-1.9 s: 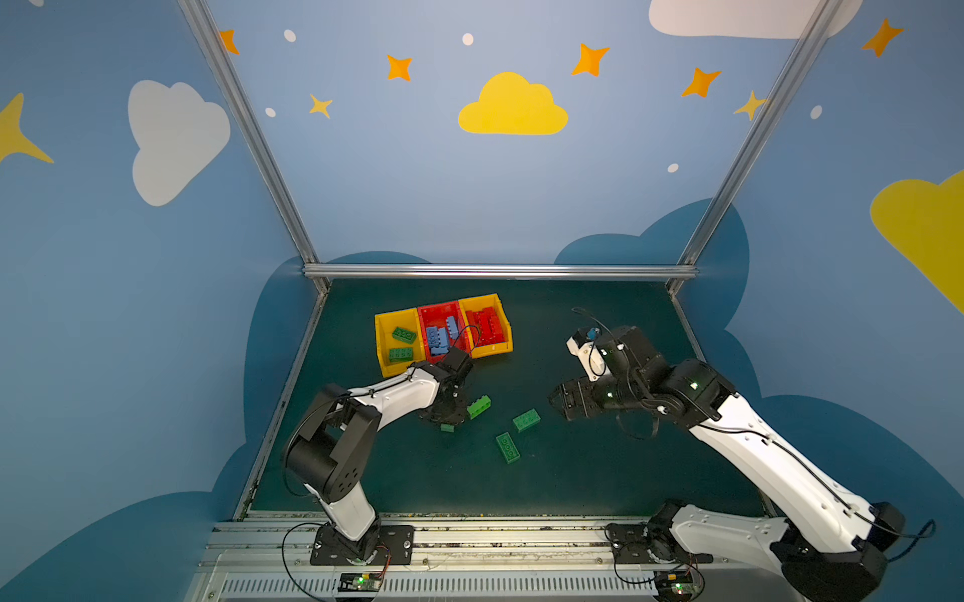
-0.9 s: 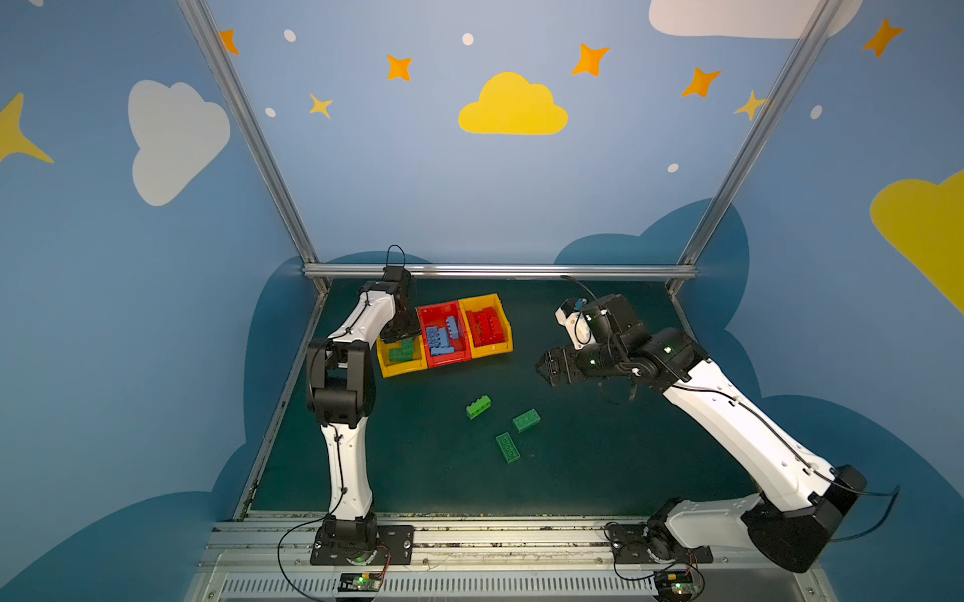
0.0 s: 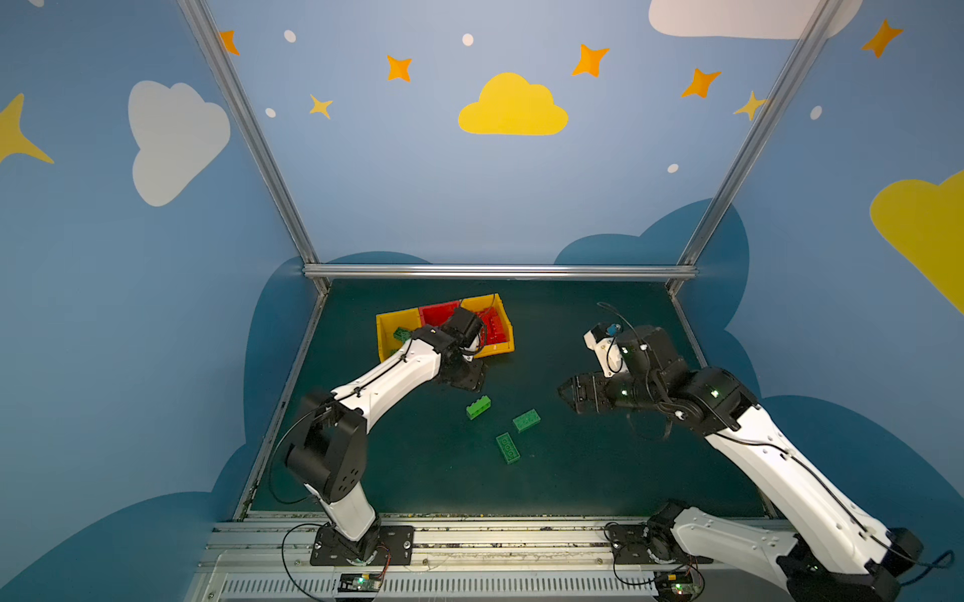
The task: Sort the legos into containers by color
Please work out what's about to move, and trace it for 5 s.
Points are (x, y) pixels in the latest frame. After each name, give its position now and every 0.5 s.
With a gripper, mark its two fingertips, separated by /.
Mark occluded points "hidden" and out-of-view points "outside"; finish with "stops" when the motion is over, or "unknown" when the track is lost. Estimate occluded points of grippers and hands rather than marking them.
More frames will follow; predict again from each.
light green lego brick: (479, 406) (479, 406) (477, 408) (452, 380) (414, 349) (397, 339) stops
left gripper: (459, 385)/(479, 390) (467, 403)/(487, 408) (467, 407)/(484, 411) (443, 380)/(460, 382) (405, 347)/(422, 345) (389, 334)/(407, 331) (393, 337)/(416, 336) (437, 384)/(461, 381) (481, 431)/(506, 427) (495, 449)/(519, 445) (496, 452)/(515, 449)
right gripper: (559, 390)/(568, 409) (578, 405)/(589, 426) (575, 404)/(586, 425) (558, 389)/(567, 408) (529, 361)/(538, 378) (517, 347)/(525, 364) (524, 350)/(532, 367) (555, 380)/(564, 400) (587, 410)/(597, 432) (605, 425)/(617, 448) (607, 427)/(619, 450)

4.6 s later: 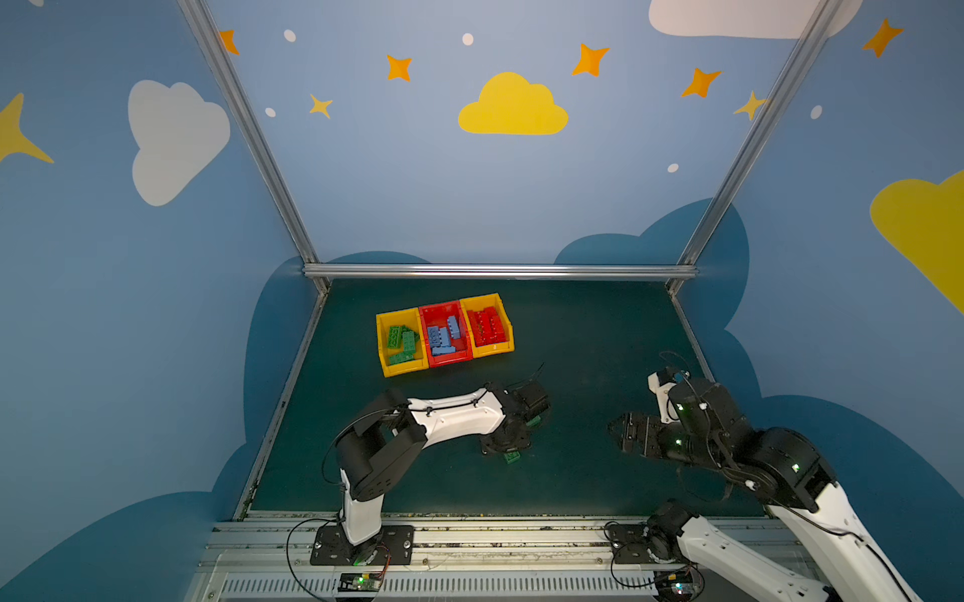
green lego brick: (508, 447) (500, 446) (439, 391) (400, 355) (394, 349) stops
green lego brick: (526, 420) (526, 420) (526, 420) (526, 420) (526, 420) (526, 420) (526, 420) (526, 420) (524, 422) (489, 384) (437, 355)
left gripper: (496, 452)/(520, 447) (491, 448)/(510, 446) (431, 394)/(449, 391) (392, 354)/(410, 351) (390, 340)/(413, 337) (395, 346)/(415, 337) (404, 374)/(414, 389) (399, 397)/(408, 418) (398, 402)/(407, 423) (390, 392)/(401, 412) (381, 375)/(392, 393)
right gripper: (608, 427)/(621, 450) (605, 425)/(617, 448) (569, 396)/(580, 415) (543, 372)/(552, 391) (544, 370)/(553, 388) (546, 377)/(551, 396) (536, 394)/(533, 413) (515, 408)/(530, 425) (513, 416)/(533, 424) (480, 378)/(498, 383) (430, 348)/(443, 356)

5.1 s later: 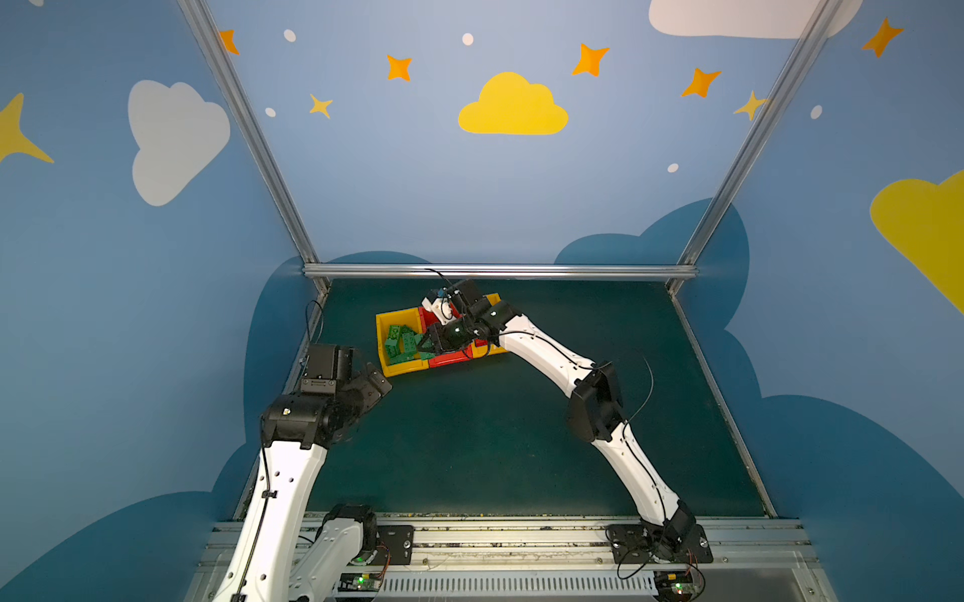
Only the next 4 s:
right gripper: (420, 343)/(431, 352) (405, 340)/(416, 351) (407, 336)/(418, 351) (424, 330)/(434, 345) (445, 322)/(454, 338) (539, 363)/(544, 383) (608, 388)/(610, 408) (610, 376)/(611, 396) (605, 370)/(608, 391)

